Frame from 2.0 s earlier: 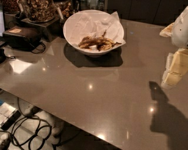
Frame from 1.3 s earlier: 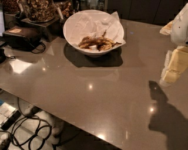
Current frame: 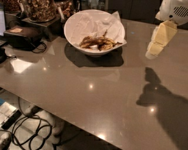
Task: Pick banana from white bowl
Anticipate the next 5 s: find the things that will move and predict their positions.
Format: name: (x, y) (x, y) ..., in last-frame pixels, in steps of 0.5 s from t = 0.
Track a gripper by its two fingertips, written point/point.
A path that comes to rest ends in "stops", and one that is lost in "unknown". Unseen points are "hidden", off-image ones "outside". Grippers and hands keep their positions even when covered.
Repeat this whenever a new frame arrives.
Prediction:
robot gripper: (150, 57)/(156, 18) (143, 55)/(153, 20) (137, 55)/(148, 22) (134, 56)/(143, 24) (130, 57)/(137, 25) (124, 54)/(131, 24) (117, 52)/(125, 23) (118, 50)/(126, 22) (117, 47)/(124, 18) (112, 45)/(119, 18) (103, 43)/(109, 18)

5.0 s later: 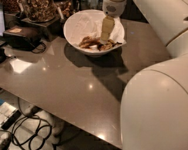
robot gripper: (103, 43)/(109, 18) (103, 42)/(109, 18) (102, 42)/(108, 19) (102, 41)/(107, 21) (99, 42)/(104, 23) (99, 45)/(103, 29) (99, 48)/(101, 36) (99, 49)/(100, 41) (99, 49)/(100, 42) (99, 47)/(100, 41) (99, 45)/(100, 39)

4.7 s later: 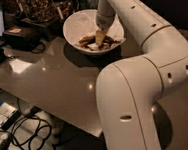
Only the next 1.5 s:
robot gripper: (98, 46)/(100, 40) (99, 45)/(100, 39) (98, 44)/(100, 37) (98, 43)/(100, 36)

